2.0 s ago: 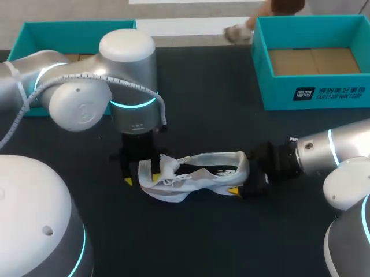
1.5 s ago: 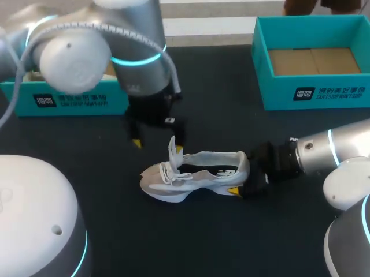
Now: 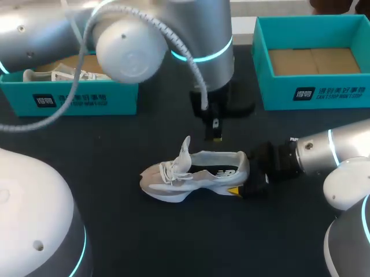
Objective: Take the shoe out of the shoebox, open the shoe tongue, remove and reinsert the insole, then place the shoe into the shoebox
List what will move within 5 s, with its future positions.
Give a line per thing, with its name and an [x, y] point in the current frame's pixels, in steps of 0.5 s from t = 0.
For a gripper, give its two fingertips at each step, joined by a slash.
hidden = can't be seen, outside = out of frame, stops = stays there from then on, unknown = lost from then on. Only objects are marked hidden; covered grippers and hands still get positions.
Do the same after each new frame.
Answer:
blue and black insole: [197, 174] [197, 174] [197, 174] [197, 174] [197, 174] [197, 174] [197, 170] [197, 164] [200, 163] [204, 162] [212, 161]
robot's left gripper: [217, 139]/[217, 140] [216, 161]/[216, 161] [213, 177]/[212, 177] [212, 180]/[211, 185] [211, 180]/[209, 189] [209, 181]/[209, 182] [205, 173]/[205, 174] [197, 161]/[196, 162] [208, 158]/[207, 159] [215, 159]/[215, 160] [225, 155]/[225, 156]

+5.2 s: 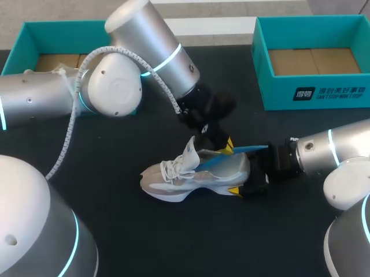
blue and black insole: [216, 160] [217, 159] [217, 159] [217, 159] [217, 159] [220, 153] [228, 118] [238, 81] [244, 58] [240, 60] [238, 65]
robot's left gripper: [230, 154]/[230, 155] [233, 140]/[228, 160] [229, 142]/[227, 163] [238, 150]/[238, 166] [236, 151]/[236, 161] [238, 153]/[238, 155] [243, 108]/[243, 110] [258, 54]/[258, 56] [255, 53]/[255, 54] [252, 40]/[252, 41] [244, 34]/[245, 34]

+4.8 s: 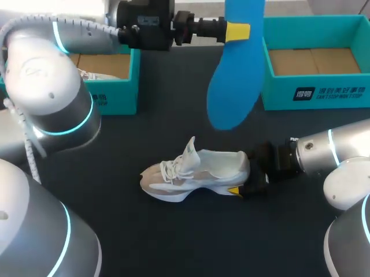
blue and black insole: [238, 61] [236, 74] [225, 93] [200, 87] [200, 93] [200, 100] stops
robot's left gripper: [248, 33]/[248, 34] [242, 37]/[242, 37] [238, 60]/[239, 59] [212, 53]/[212, 51] [209, 63]/[209, 62] stops
robot's right gripper: [229, 192]/[229, 167] [229, 192]/[229, 167] [229, 192]/[229, 167] [229, 192]/[229, 167] [229, 192]/[229, 167] [229, 193]/[229, 167] [233, 188]/[234, 161] [234, 178]/[237, 152] [228, 174]/[232, 148] stops

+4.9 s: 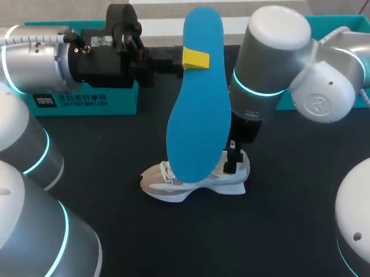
white and beige sneaker: [195, 176] [195, 176] [195, 176] [191, 169] [190, 152] [192, 151] [193, 154] [193, 159] [194, 165] [194, 170] [193, 171]
robot's right gripper: [227, 175]/[230, 148] [220, 161]/[220, 136] [210, 170]/[211, 156] [212, 162]/[212, 161] [211, 150]/[211, 150] [214, 153]/[215, 152] [211, 167]/[212, 167] [210, 177]/[211, 177] [208, 178]/[209, 178] [209, 181]/[210, 181] [197, 175]/[213, 175]

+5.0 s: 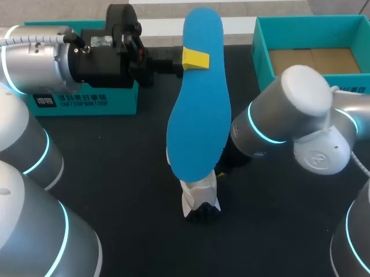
blue and black insole: [199, 101] [199, 101] [199, 101] [199, 101] [199, 101] [196, 107] [185, 105] [174, 92] [169, 94] [162, 104] [157, 105]
robot's left gripper: [209, 65]/[209, 64] [209, 65]/[209, 64] [209, 65]/[209, 64] [209, 65]/[209, 64] [209, 65]/[209, 64] [212, 83]/[212, 82] [193, 92]/[192, 92] [177, 90]/[176, 92] [173, 93]/[173, 96] [165, 107]/[166, 109] [162, 108]/[163, 110]
robot's right gripper: [197, 175]/[213, 175] [202, 166]/[230, 168] [198, 147]/[223, 152] [218, 111]/[231, 126] [233, 97]/[238, 118] [231, 92]/[238, 114] stops

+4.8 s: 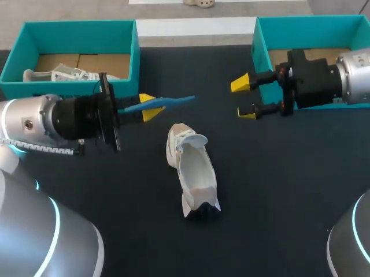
blue and black insole: [157, 104] [157, 108] [160, 114] [169, 120] [182, 122] [189, 121] [195, 119] [201, 122] [203, 127] [201, 129] [199, 132]
robot's left gripper: [163, 106]/[163, 108] [161, 109]/[161, 112] [159, 123]/[159, 125] [169, 130]/[169, 132] [184, 134]/[184, 135] [194, 134]/[194, 135] [198, 136]/[198, 137] [187, 121]/[188, 137] [177, 96]/[167, 123] [186, 95]/[163, 118] [191, 98]/[161, 119]
robot's right gripper: [231, 92]/[237, 114] [231, 92]/[237, 114] [231, 92]/[237, 114] [222, 95]/[228, 116] [203, 93]/[208, 113] [197, 102]/[199, 108] [195, 108]/[196, 109] [200, 108]/[201, 109] [206, 113]/[206, 114] [202, 116]/[203, 117] [200, 119]/[200, 120]

